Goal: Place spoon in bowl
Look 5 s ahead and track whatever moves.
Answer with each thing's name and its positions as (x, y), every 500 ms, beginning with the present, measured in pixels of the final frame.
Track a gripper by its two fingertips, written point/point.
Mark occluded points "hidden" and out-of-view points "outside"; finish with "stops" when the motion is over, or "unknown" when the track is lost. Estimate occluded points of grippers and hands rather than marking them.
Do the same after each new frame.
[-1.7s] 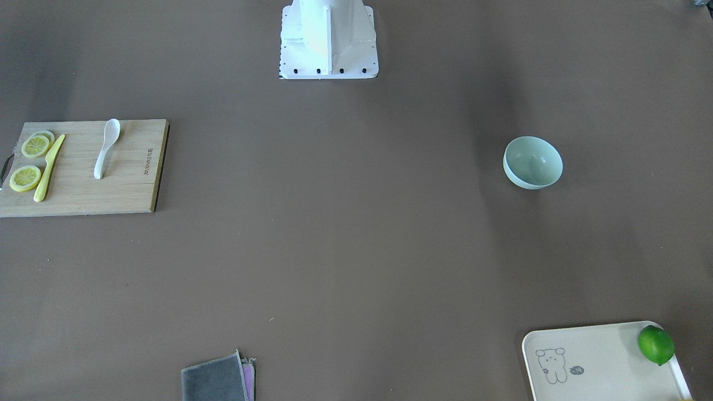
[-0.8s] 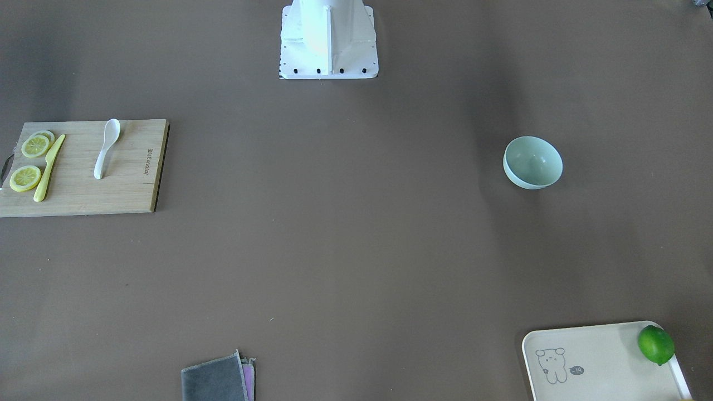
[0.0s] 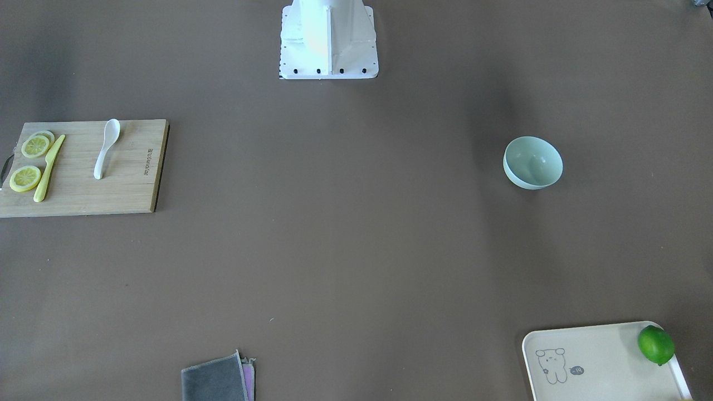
pale green bowl: (533, 163) (533, 163) (533, 163) (532, 162) (531, 162) (530, 162) (500, 163) (436, 168) (371, 172) (332, 175) (331, 175)
robot's left gripper: outside outside outside/(701, 151) (645, 174)/(611, 162) (588, 176)/(558, 165) (562, 176)/(551, 171) (538, 174)/(536, 174) (463, 180)/(461, 179) (374, 183)/(372, 182) (373, 183)/(353, 178) (406, 171)/(370, 162)

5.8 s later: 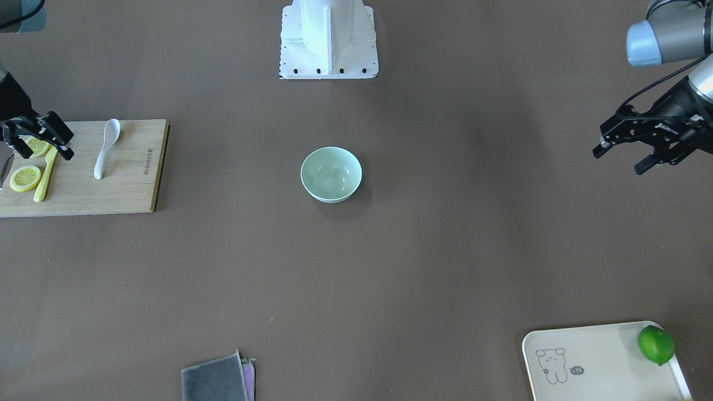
white ceramic spoon: (107, 146) (107, 146) (107, 146) (107, 146) (144, 155) (183, 164) (240, 169) (299, 172) (318, 182) (324, 185) (324, 185)
robot's left gripper: (630, 171)/(592, 157) (656, 167)/(617, 152) (657, 167)/(618, 152) (657, 168)/(618, 153) (657, 168)/(618, 153) (657, 168)/(618, 153) (657, 169)/(618, 155) (656, 169)/(617, 155) (655, 168)/(617, 154) (656, 168)/(618, 154) (668, 170)/(630, 158)
robot's right gripper: (70, 161)/(31, 160) (112, 158)/(77, 156) (114, 156)/(99, 156) (115, 156)/(101, 156) (118, 156)/(111, 156) (166, 171)/(159, 170) (261, 170)/(253, 168) (318, 172)/(312, 169) (331, 175)/(311, 166) (338, 177)/(300, 164) (288, 180)/(244, 173)

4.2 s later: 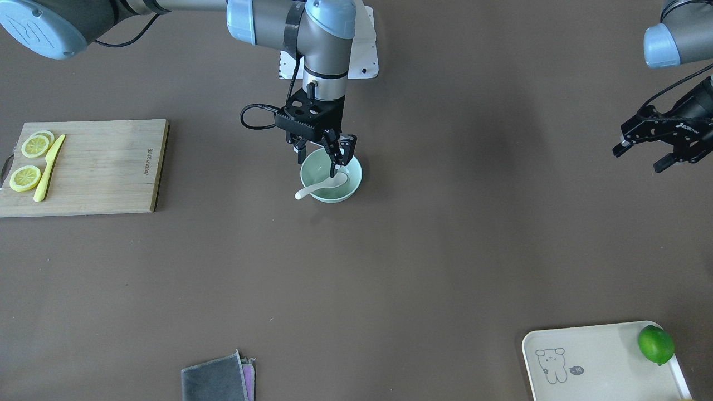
robot's left gripper: (655, 168)/(617, 154) (657, 169)/(619, 155) (678, 168)/(640, 158) outside/(694, 138) outside outside outside outside stops
robot's right gripper: (335, 174)/(308, 164) (329, 181)/(288, 170) (263, 176)/(217, 171) (172, 171)/(120, 173) (43, 158)/outside outside outside outside outside outside outside

